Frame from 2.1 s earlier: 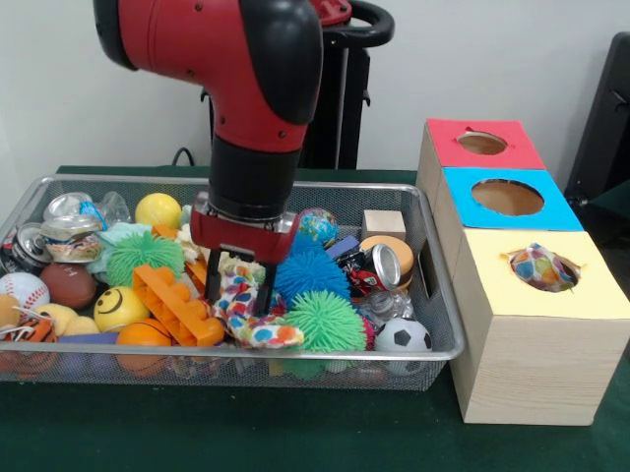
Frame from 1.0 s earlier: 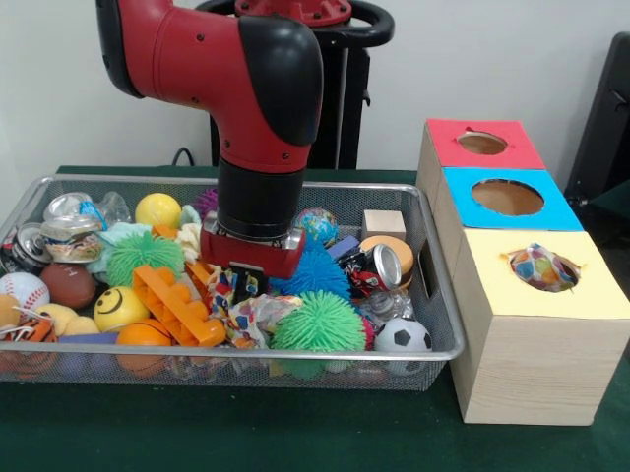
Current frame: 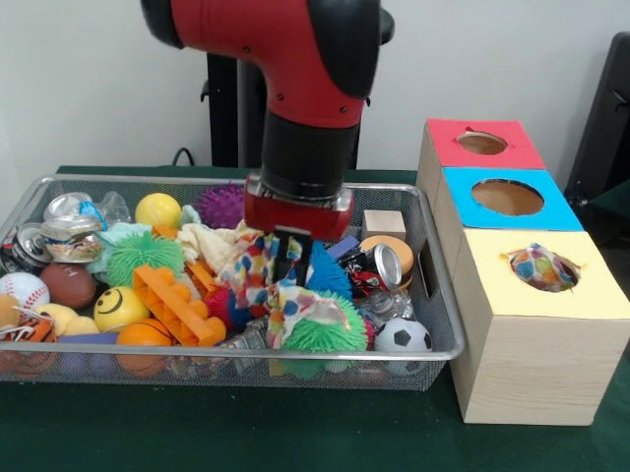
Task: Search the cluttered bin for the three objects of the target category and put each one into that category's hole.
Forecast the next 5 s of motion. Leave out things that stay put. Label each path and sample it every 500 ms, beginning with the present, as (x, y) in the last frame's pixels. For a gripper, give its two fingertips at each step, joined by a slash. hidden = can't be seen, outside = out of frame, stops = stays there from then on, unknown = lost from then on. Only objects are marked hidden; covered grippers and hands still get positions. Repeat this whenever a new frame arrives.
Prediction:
crumpled polka-dot paper: (278, 286) (324, 246) (360, 233) (474, 143) (572, 41) (571, 26) (533, 60) (531, 93) (540, 132) (537, 163) (540, 178)
gripper: (285, 287)/(285, 287) (318, 249)/(318, 249) (350, 236)/(350, 236) (469, 138)/(469, 138) (611, 15)/(611, 15) (559, 24)/(559, 24) (507, 71)/(507, 71) (520, 97)/(520, 97) (523, 142)/(523, 142) (523, 172)/(523, 172) (529, 189)/(529, 189)

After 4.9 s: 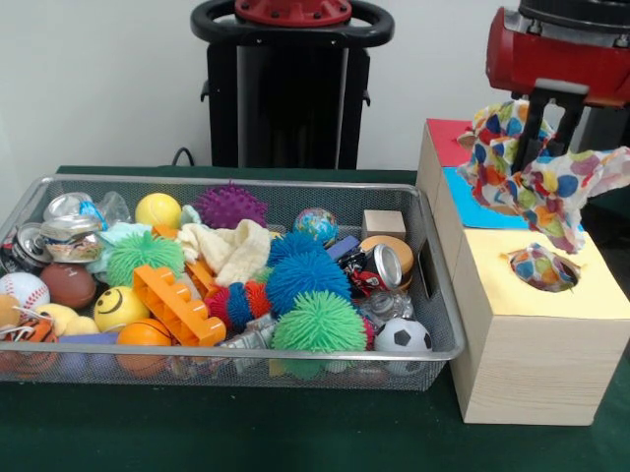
crumpled polka-dot paper: (537, 174) (551, 195) (560, 205) (552, 231) (529, 256) (520, 253) (537, 236) (557, 223) (559, 234) (559, 236) (563, 254)
gripper: (525, 183)/(525, 183) (545, 200)/(545, 200) (560, 207)/(560, 207) (539, 240)/(539, 240) (501, 261)/(501, 261) (485, 258)/(485, 258) (512, 238)/(512, 238) (544, 224)/(544, 224) (537, 246)/(537, 246) (536, 248)/(536, 248) (545, 269)/(545, 269)

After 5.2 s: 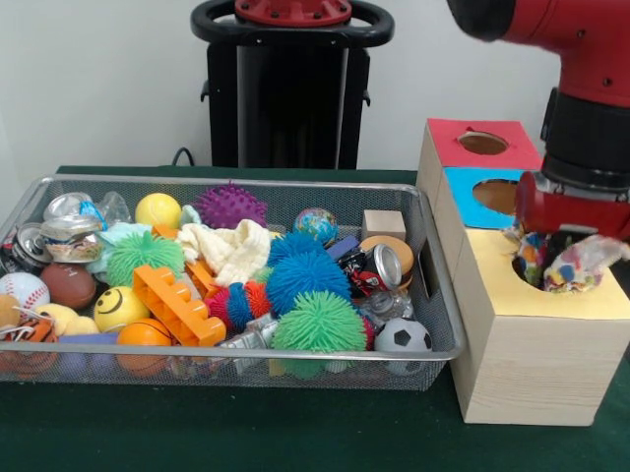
crumpled polka-dot paper: (565, 261) (556, 279) (551, 286) (552, 283) (554, 277) (555, 269) (556, 261) (557, 250) (559, 239) stops
wooden sorting box with three holes: (520, 275) (520, 275) (520, 275) (520, 275) (520, 275) (521, 274) (520, 274) (521, 270) (524, 265) stops
gripper: (545, 301)/(545, 301) (527, 329)/(527, 329) (512, 336)/(512, 336) (519, 330)/(519, 330) (544, 316)/(515, 313) (544, 305)/(510, 302) (548, 294)/(513, 290) (555, 261)/(520, 257) stops

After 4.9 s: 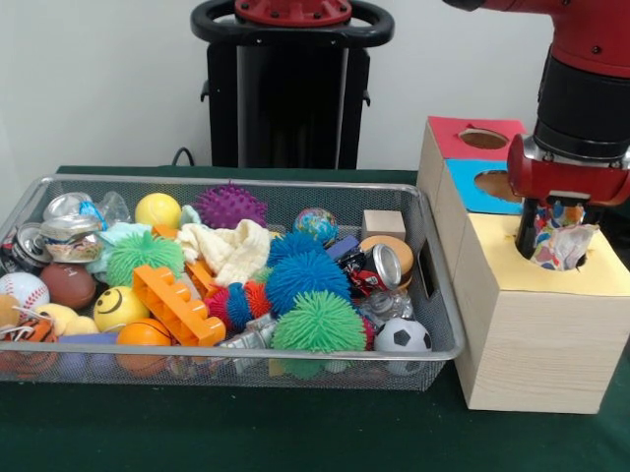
crumpled polka-dot paper: (561, 238) (561, 238) (559, 240) (560, 222) (579, 157) (574, 159) (572, 164) (572, 201) (567, 239) (558, 250) (551, 247)
wooden sorting box with three holes: (525, 264) (524, 265) (522, 270) (520, 275) stops
gripper: (556, 259)/(521, 256) (556, 259)/(521, 255) (552, 257)/(524, 254) (554, 181)/(554, 181) (574, 140)/(574, 140) (566, 141)/(566, 141) (566, 146)/(566, 146) (567, 186)/(567, 186) (558, 222)/(558, 222) (547, 233)/(547, 233) (534, 236)/(534, 236)

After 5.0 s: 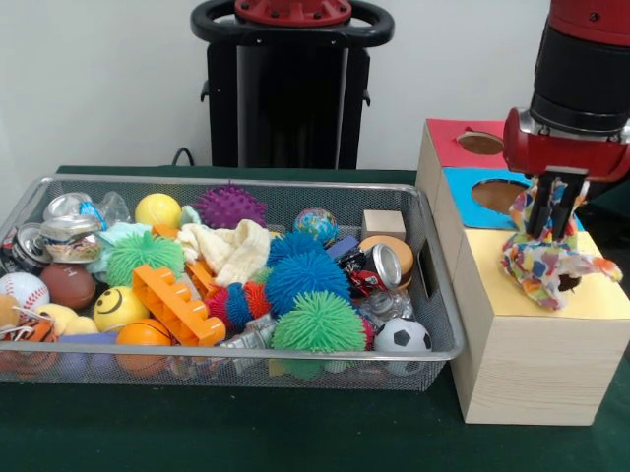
crumpled polka-dot paper: (551, 247) (551, 243) (552, 242) (554, 243) (553, 246) (555, 247) (559, 246) (568, 242) (576, 243) stops
gripper: (534, 236)/(534, 236) (523, 234)/(523, 234) (524, 233)/(524, 233) (529, 234)/(529, 234) (560, 245)/(518, 242) (565, 246)/(523, 243) (577, 242)/(535, 240) (598, 226)/(554, 224) (620, 204)/(573, 203) (602, 198)/(602, 198) (604, 185)/(604, 185)

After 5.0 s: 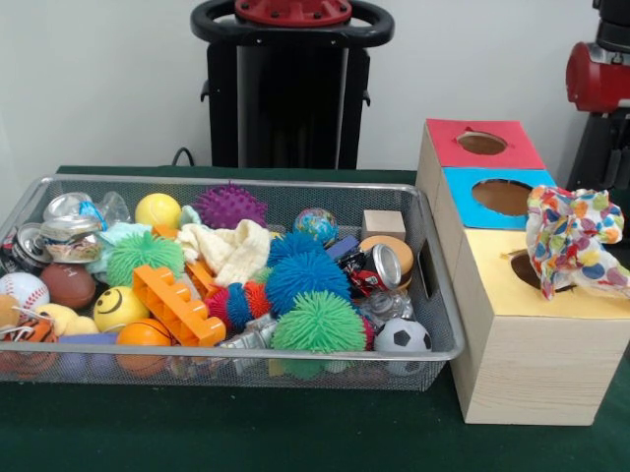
crumpled polka-dot paper: (577, 243) (577, 243) (577, 243) (581, 249) (580, 251) (576, 254) (580, 264) (583, 266) (584, 267) (588, 266) (594, 257)
gripper: (603, 184)/(603, 184) (578, 173)/(578, 173) (561, 184)/(561, 184) (550, 222)/(550, 222) (542, 238)/(542, 238) (528, 247)/(528, 247) (519, 292)/(519, 292) (509, 317)/(509, 317) (510, 317)/(510, 317) (524, 269)/(524, 269) (534, 216)/(534, 216)

